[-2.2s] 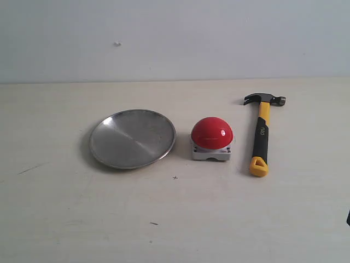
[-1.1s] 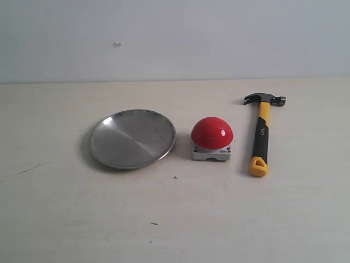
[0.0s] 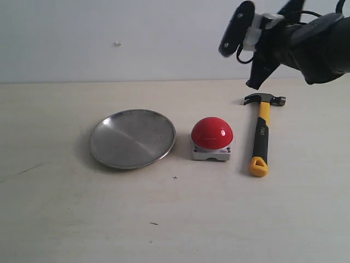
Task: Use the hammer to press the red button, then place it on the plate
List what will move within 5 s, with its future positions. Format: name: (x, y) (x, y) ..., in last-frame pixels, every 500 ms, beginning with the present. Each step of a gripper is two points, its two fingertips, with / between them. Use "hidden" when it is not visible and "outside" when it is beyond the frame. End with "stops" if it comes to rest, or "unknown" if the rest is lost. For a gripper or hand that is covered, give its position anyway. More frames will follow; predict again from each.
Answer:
yellow and black hammer: (262, 133) (262, 133) (262, 133) (262, 133) (262, 133) (263, 133) (266, 134) (266, 134) (267, 134) (268, 134) (265, 123)
robot's right gripper: (247, 44)/(247, 44) (269, 85)/(269, 84) (298, 93)/(298, 93) (272, 97)/(273, 97) (256, 106)/(275, 111) (260, 114)/(279, 119) (256, 115)/(275, 119) (256, 115)/(275, 119) (258, 116)/(277, 119) (261, 118)/(273, 120) (255, 108)/(268, 108)

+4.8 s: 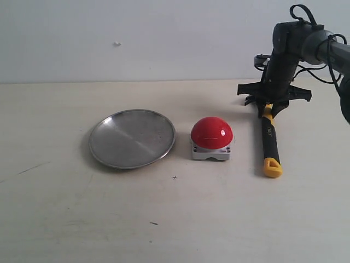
yellow and black hammer: (269, 134) (259, 106) (296, 87) hidden hidden hidden hidden hidden hidden hidden hidden
robot's left gripper: outside outside outside outside outside outside (6, 31)/(6, 31) (278, 126)/(311, 170) (328, 107)/outside (346, 93)/outside outside
robot's right gripper: (260, 117)/(272, 118) (248, 83)/(262, 82) (279, 40)/(297, 40) outside outside outside outside outside outside outside outside

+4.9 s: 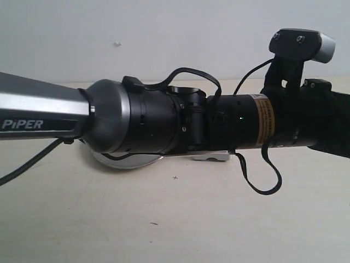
yellow and black hammer: hidden hidden hidden hidden (315, 125) (227, 94) (189, 82) (182, 83) (177, 84) (178, 84) (174, 101)
robot's left gripper: outside outside outside outside (341, 99)/outside (216, 96)/(230, 101) (156, 80)/(171, 90) (167, 95)/(181, 107) (167, 95)/(182, 107) (169, 95)/(184, 106) (167, 118)/(181, 129)

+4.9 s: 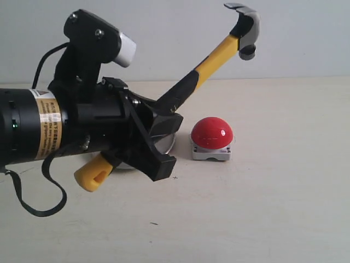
yellow and black hammer: (174, 98) (175, 116) (178, 117) (179, 124) (166, 143) (138, 109) (109, 75) (113, 101) (118, 128) (119, 132) (122, 134)
robot's left gripper: (167, 110)/(181, 121) (170, 124)/(182, 130) (173, 135)/(185, 141) (176, 116)/(190, 122) (172, 151)/(183, 159) (146, 76)/(160, 77) (123, 88)/(129, 81) (139, 132)/(144, 124) (126, 137)/(131, 130) (127, 141)/(132, 133) (131, 143)/(136, 135)

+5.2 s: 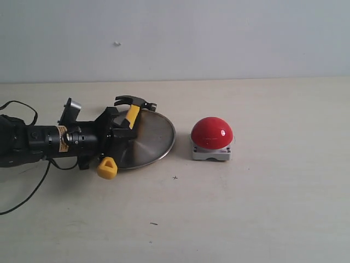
yellow and black hammer: (124, 135) (124, 137) (125, 138) (126, 140) (130, 141) stops
robot's left gripper: (131, 145)/(138, 134) (130, 148)/(140, 133) (113, 149)/(125, 126) (121, 151)/(134, 131) (74, 107)/(75, 107) outside outside outside outside outside outside

